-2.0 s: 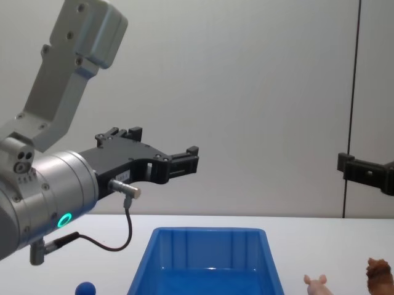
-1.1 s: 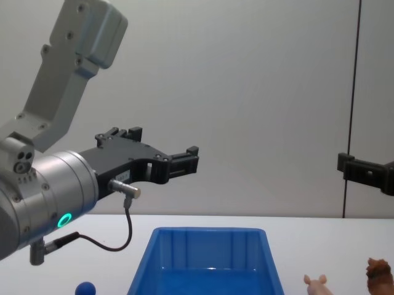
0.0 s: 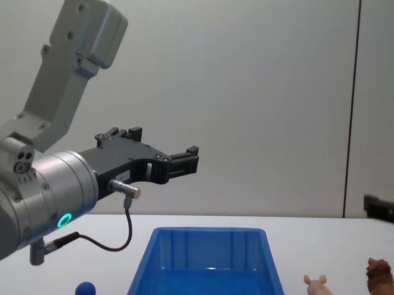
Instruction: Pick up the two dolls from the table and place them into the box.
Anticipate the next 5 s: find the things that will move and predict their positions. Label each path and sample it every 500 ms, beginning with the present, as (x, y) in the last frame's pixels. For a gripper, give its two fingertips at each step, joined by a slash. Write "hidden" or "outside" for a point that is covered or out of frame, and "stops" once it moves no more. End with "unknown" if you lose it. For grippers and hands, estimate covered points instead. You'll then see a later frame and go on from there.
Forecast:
brown lion toy: (384, 286) (384, 286) (384, 286) (381, 286) (372, 270) (353, 231) (308, 200) (209, 252) (177, 291) (183, 293) (183, 293)
robot's right gripper: (365, 205)/outside (368, 255)/outside (365, 290)/outside outside outside (355, 254)/(371, 251) (306, 219)/(320, 215) (224, 221)/(246, 213) (193, 239)/(236, 222) (235, 246)/(284, 229) (285, 260)/(337, 243)

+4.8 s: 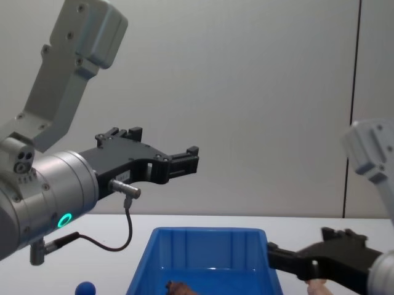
brown lion toy: (183, 293) (183, 293) (183, 293) (183, 293) (183, 293) (183, 293) (180, 292) (176, 291) stops
pink pig toy: (319, 292) (319, 292) (319, 292) (319, 292) (315, 289) (309, 248) (283, 264) (257, 281) (236, 294) stops
robot's left gripper: (137, 132)/(190, 151) (137, 132)/(190, 151) (137, 132)/(190, 151) (137, 132)/(190, 151) (137, 132)/(190, 151) (137, 132)/(190, 151) (137, 132)/(190, 151) (137, 132)/(190, 151) (137, 132)/(190, 151) (137, 132)/(190, 151) (121, 142)/(174, 159)
robot's right gripper: (270, 253)/(320, 237) (296, 274)/(349, 256) outside/(354, 292) outside outside (295, 259)/(315, 254) (248, 220)/(267, 214) (203, 228)/(243, 217) (230, 231)/(280, 220) (287, 227)/(340, 219) (310, 227)/(366, 219)

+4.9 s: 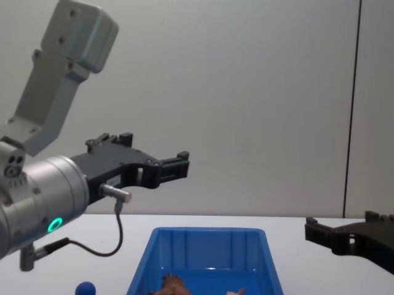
rounded blue toy: (86, 292) (86, 292) (86, 292) (86, 292) (86, 292) hidden hidden (92, 292) (91, 294) (95, 265) (113, 229)
robot's left gripper: (127, 138)/(179, 156) (94, 168)/(146, 182) (72, 214)/(121, 225) (65, 243)/(112, 253) (76, 260)/(121, 269) (76, 274)/(122, 282) (73, 280)/(115, 288) (80, 286)/(100, 290) outside (83, 270)/(89, 272) (105, 212)/(109, 214)
robot's right gripper: (308, 227)/(363, 219) (317, 227)/(373, 220) (320, 227)/(376, 219) stops

